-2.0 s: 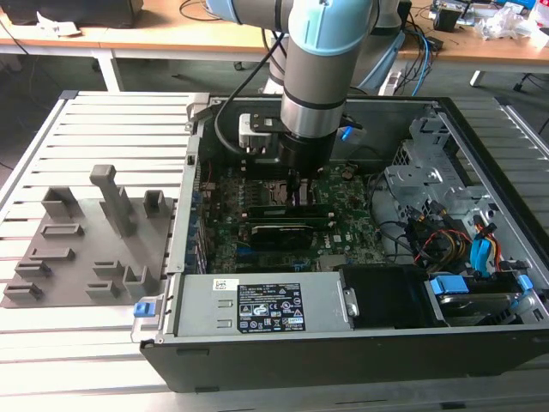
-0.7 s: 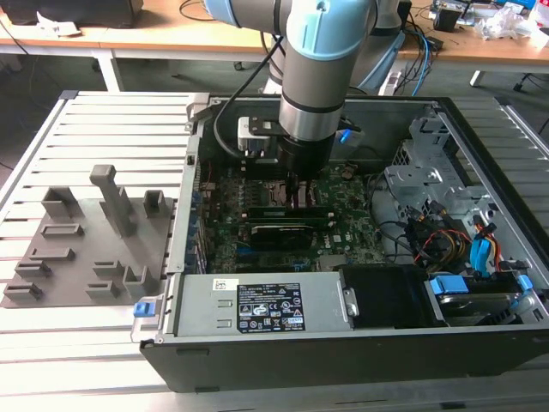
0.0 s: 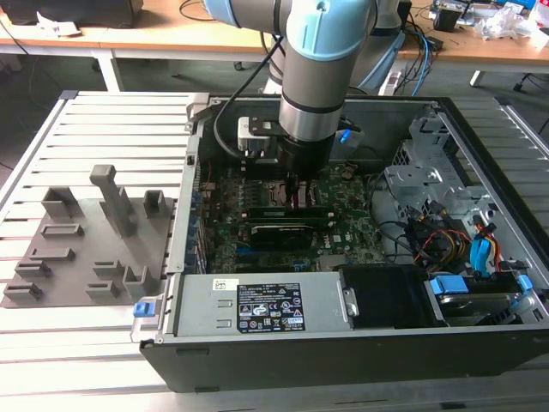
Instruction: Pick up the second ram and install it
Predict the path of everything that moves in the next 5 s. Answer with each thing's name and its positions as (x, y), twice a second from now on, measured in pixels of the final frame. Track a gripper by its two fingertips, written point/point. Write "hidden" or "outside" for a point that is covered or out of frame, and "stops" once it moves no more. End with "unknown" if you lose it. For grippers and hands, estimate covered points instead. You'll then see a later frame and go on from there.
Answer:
gripper: (291, 213)/(291, 215) (291, 204)/(292, 213) (293, 189)/(293, 197) (294, 186)/(294, 186) (294, 186)/(294, 186) (301, 187)/(301, 187) (322, 195)/(322, 195) (321, 202)/(321, 202) (306, 205)/(306, 205) (282, 206)/(282, 206) (266, 209)/(266, 210)

